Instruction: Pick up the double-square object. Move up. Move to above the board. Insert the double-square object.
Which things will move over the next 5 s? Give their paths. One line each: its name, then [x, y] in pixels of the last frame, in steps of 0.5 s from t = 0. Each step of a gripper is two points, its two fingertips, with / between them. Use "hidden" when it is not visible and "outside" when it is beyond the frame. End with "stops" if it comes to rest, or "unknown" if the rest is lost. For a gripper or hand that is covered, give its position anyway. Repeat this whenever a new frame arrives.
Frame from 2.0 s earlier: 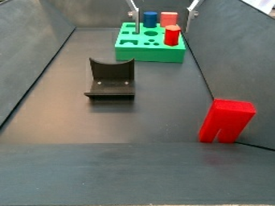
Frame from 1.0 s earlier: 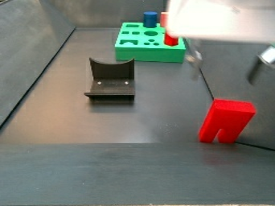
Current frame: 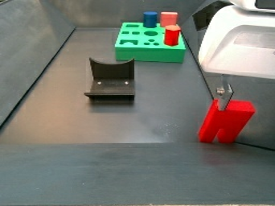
red double-square block: [226, 121] [226, 121] [226, 121] [226, 121] [227, 120] [228, 119] [229, 115] [233, 105] [242, 93] [254, 79] [271, 54]
gripper: [224, 107]/[273, 113] [219, 102]/[271, 107] [213, 111]/[261, 113] [209, 113]/[253, 114] [219, 115]/[239, 116] [219, 115]/[238, 116] [218, 112]/[237, 112] [223, 100]/[243, 101] [231, 89]/[253, 90] [247, 71]/[272, 74] [268, 46]/outside

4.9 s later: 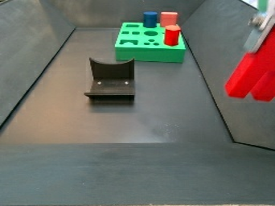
red double-square block: [270, 60] [273, 30] [264, 9] [232, 0] hidden hidden hidden hidden hidden [129, 3] [130, 9]
gripper: [263, 51]/outside outside outside outside outside outside outside outside outside outside [125, 4]/[135, 6]

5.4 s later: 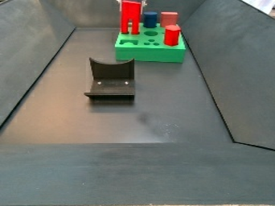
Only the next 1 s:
red double-square block: [131, 17] [132, 21] [131, 27]
gripper: [125, 11]/[136, 13] [127, 14]/[137, 16] [127, 21]/[136, 22]

